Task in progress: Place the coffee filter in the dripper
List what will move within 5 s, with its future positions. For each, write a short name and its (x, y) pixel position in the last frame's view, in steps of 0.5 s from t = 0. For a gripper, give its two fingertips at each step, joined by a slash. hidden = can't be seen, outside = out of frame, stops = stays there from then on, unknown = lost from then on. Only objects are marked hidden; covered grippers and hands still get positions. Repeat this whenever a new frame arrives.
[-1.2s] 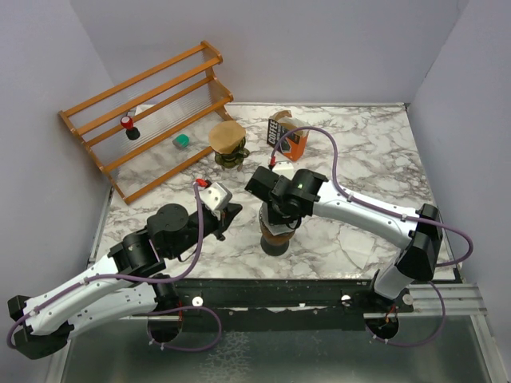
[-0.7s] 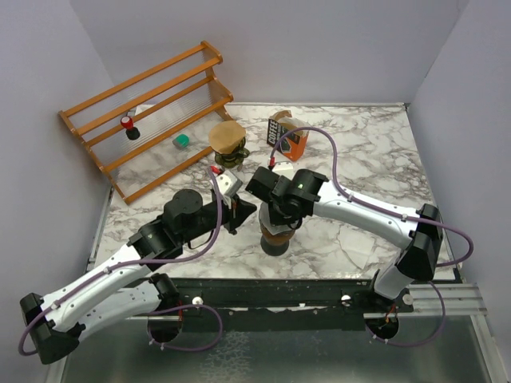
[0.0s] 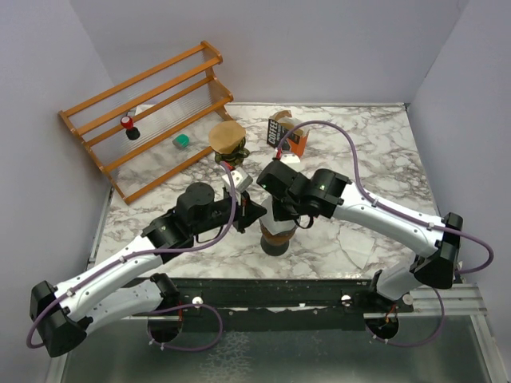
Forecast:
white paper coffee filter: (278, 216) (278, 215) (278, 215) (279, 215) (279, 215) (279, 215) (279, 215) (279, 215) (279, 215) (281, 213) (287, 202)
brown dripper with black base: (276, 235) (276, 235) (276, 235) (276, 235) (276, 235) (276, 235) (276, 235) (276, 235) (276, 235) (278, 232) (283, 223)
robot's left gripper: (267, 210)/(267, 210) (268, 213)/(268, 213) (268, 214)/(268, 214) (270, 213)/(270, 213) (264, 202)/(269, 206) (236, 202)/(248, 207) (228, 228)/(240, 226) (248, 253)/(250, 252) (265, 249)/(265, 249) (275, 244)/(275, 244) (285, 236)/(285, 236)
robot's right gripper: (278, 214)/(278, 214) (283, 221)/(283, 221) (282, 221)/(282, 221) (281, 215)/(281, 215) (284, 205)/(284, 205) (300, 180)/(300, 180) (316, 186)/(316, 186) (324, 189)/(324, 189) stops

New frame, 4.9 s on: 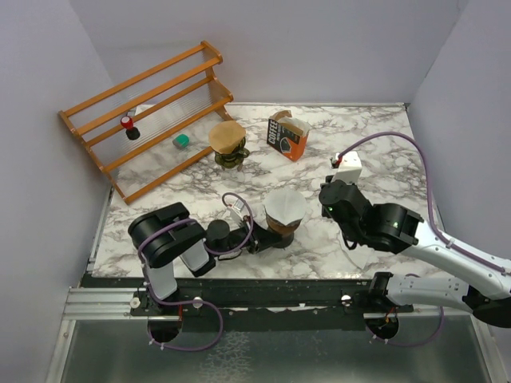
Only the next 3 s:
white paper coffee filter: (285, 206) (291, 192) (294, 185) stops
brown dripper with black base: (282, 227) (287, 213) (290, 207) stops
robot's left gripper: (283, 237)/(283, 237) (293, 220)/(293, 220) (286, 217)/(286, 217) (269, 221)/(271, 220) (242, 185)/(264, 189) (216, 145)/(245, 152) (179, 159)/(209, 160)
robot's right gripper: (325, 191)/(325, 191) (331, 191)/(332, 191) (335, 192)/(337, 192) (318, 191)/(349, 189) (322, 180)/(357, 178) (353, 150)/(385, 156) (348, 163)/(379, 167)

